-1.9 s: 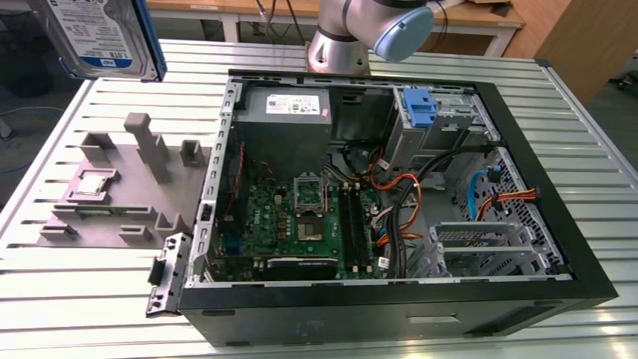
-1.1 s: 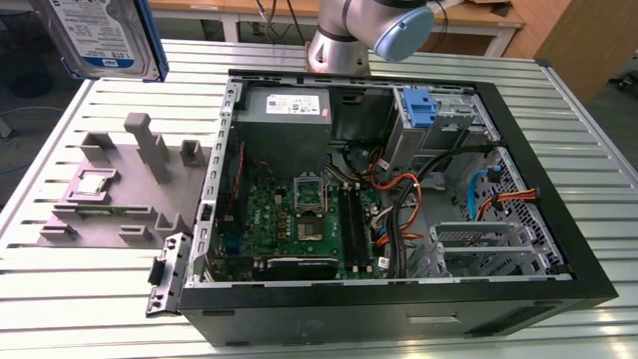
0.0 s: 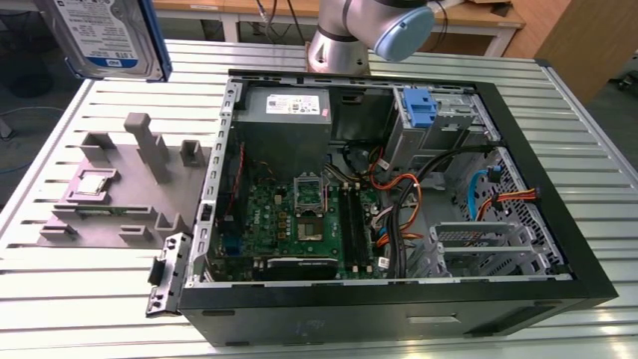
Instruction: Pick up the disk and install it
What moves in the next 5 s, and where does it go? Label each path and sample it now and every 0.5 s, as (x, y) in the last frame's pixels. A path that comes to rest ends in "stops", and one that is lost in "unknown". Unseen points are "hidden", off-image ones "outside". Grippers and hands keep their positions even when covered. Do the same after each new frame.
hard disk in blue caddy: (104, 27) (105, 27) (107, 27) (109, 27) (111, 27) (112, 27) (114, 27) (116, 27) stops

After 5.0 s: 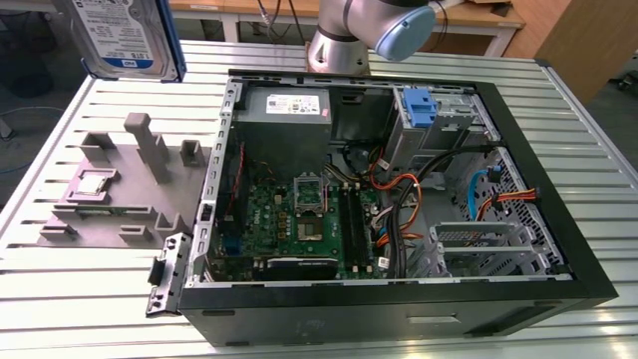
hard disk in blue caddy: (121, 27) (122, 27) (123, 27) (125, 27) (126, 27) (127, 27) (129, 27) (130, 27) (132, 27) stops

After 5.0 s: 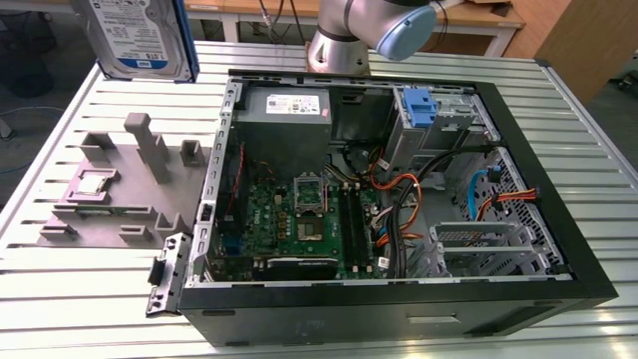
hard disk in blue caddy: (136, 27) (137, 27) (138, 27) (139, 27) (141, 27) (143, 27) (144, 27) stops

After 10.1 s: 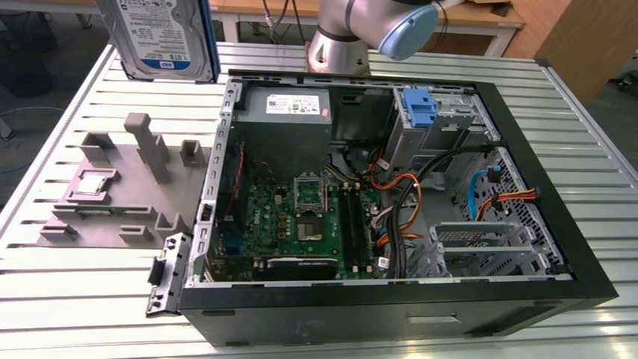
hard disk in blue caddy: (159, 27) (161, 27) (162, 27) (164, 27) (166, 27) (168, 27) (170, 27) (171, 27) (173, 27) stops

